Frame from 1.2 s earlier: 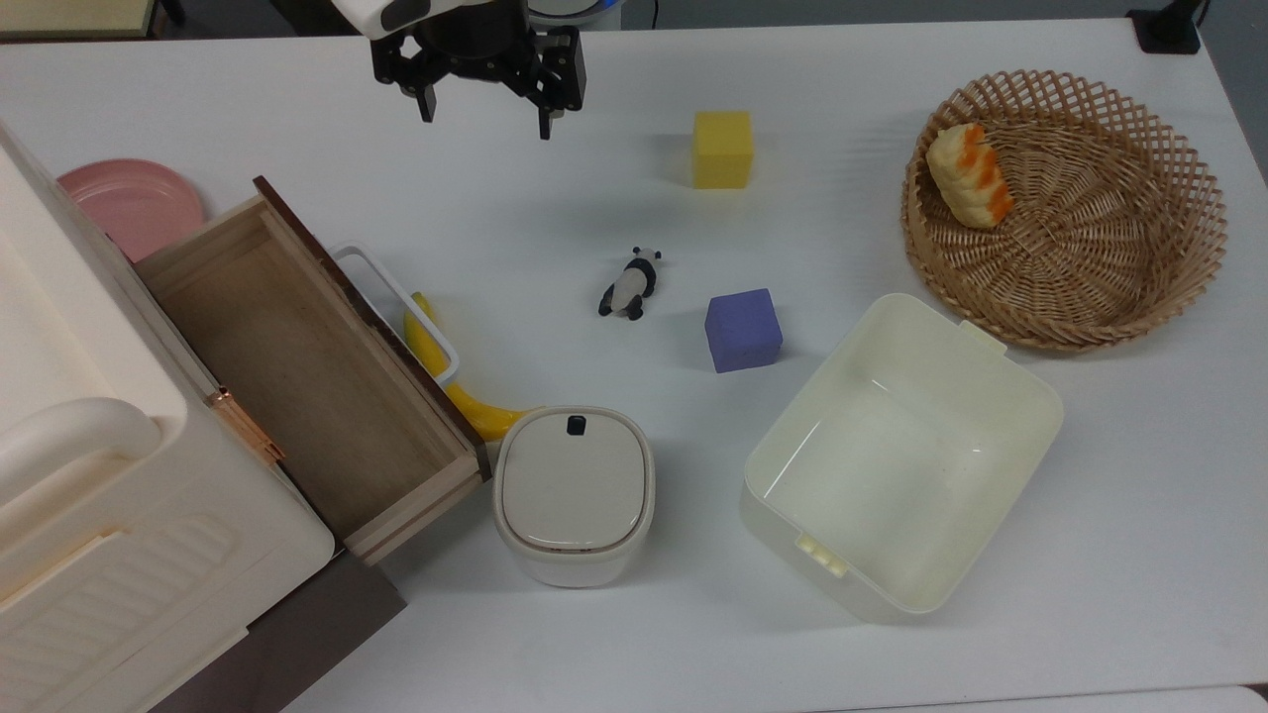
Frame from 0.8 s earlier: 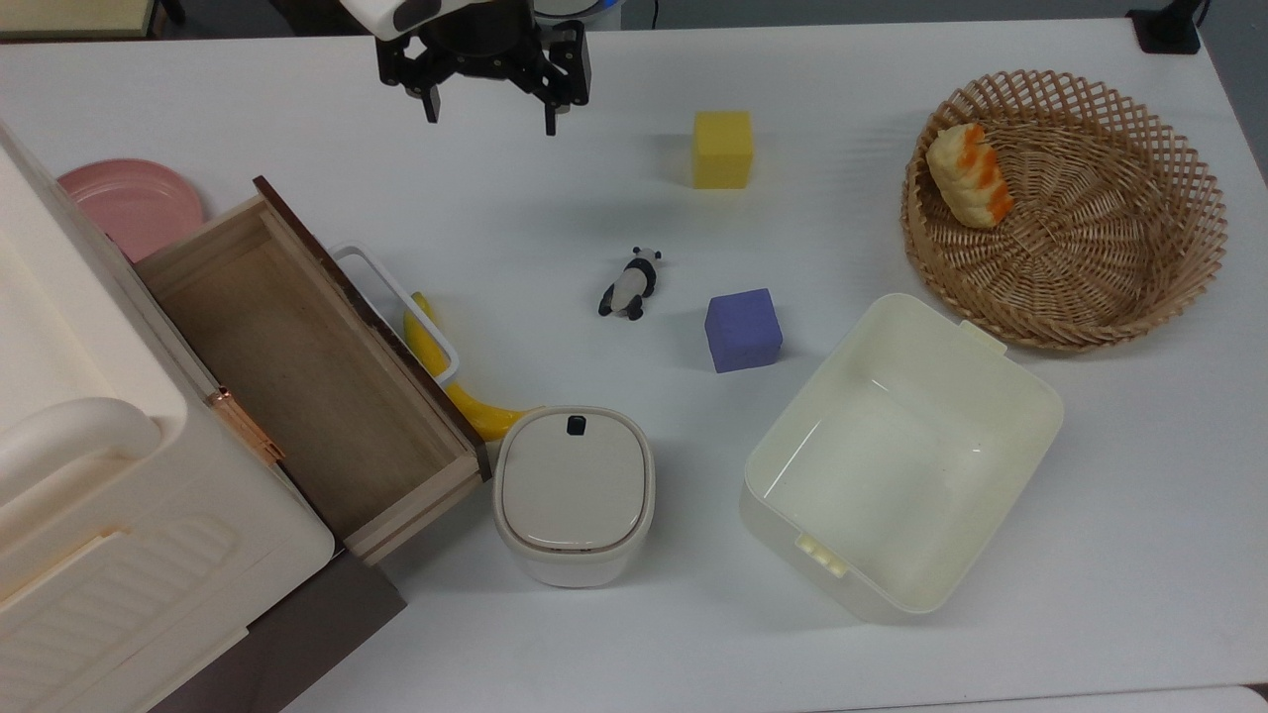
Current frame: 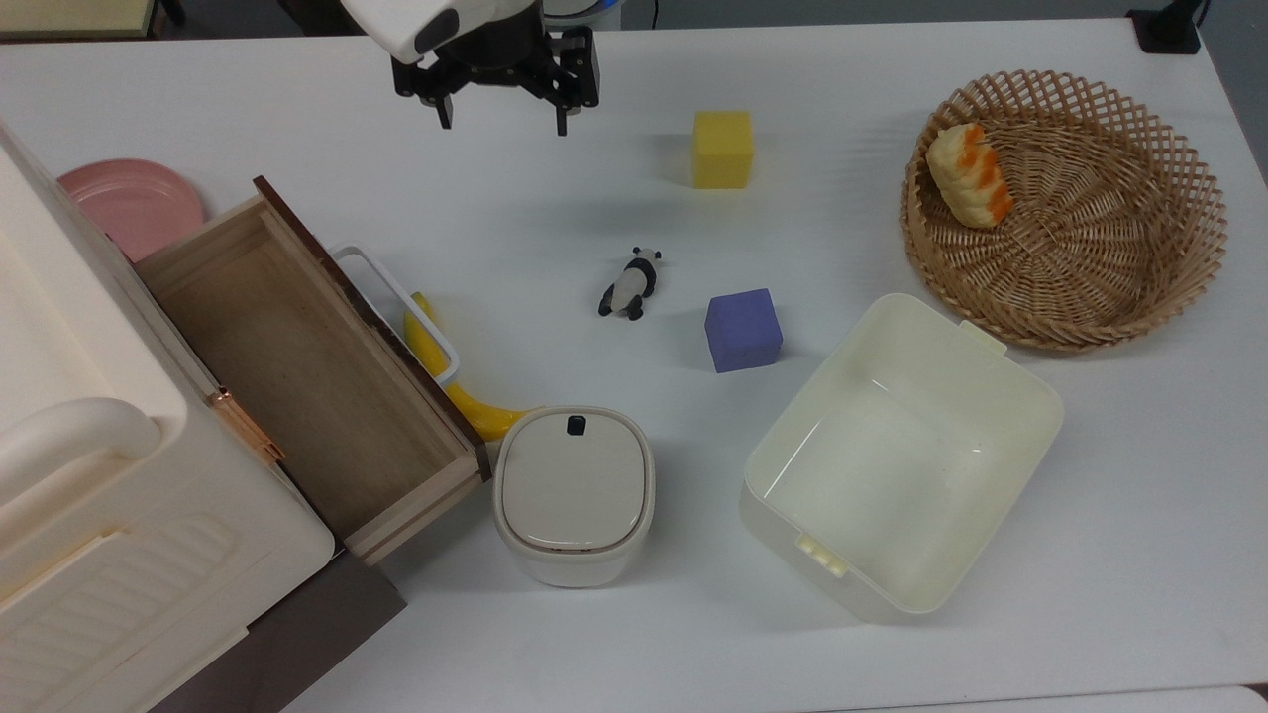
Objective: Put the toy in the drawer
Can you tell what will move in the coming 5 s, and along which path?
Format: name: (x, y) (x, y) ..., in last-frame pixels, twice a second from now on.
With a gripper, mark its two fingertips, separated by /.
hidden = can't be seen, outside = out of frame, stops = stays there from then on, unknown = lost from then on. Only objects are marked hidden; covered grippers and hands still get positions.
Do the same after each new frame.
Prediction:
black and white panda toy: (632, 285) (632, 285) (632, 285) (632, 285) (630, 285) (625, 282) (606, 238) (514, 202) (349, 261) (256, 324) (252, 348)
gripper: (454, 121)/(559, 127) (517, 144)/(614, 150) (564, 203)/(644, 212) (578, 248)/(648, 259) (607, 262)/(674, 276) (613, 279)/(647, 286) (604, 238)/(642, 243) (536, 190)/(580, 196) (300, 260)/(342, 273) (258, 338)/(295, 354) (250, 353)/(287, 369)

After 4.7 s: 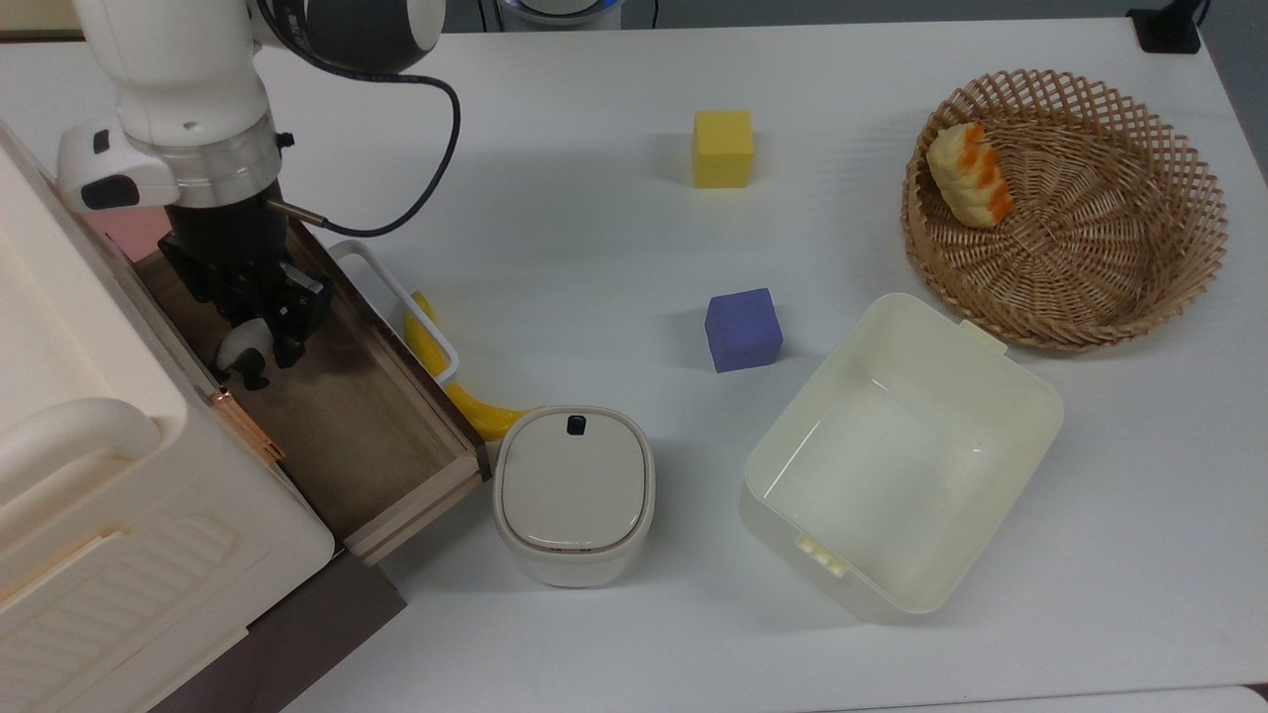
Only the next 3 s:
black and white panda toy: (252, 341) (252, 354) (265, 378) stops
gripper: (255, 342)/(292, 358) (250, 358)/(287, 374) (249, 358)/(299, 380) (232, 339)/(320, 376) (330, 219)/(432, 250) (467, 86)/(574, 101) (476, 87)/(583, 94)

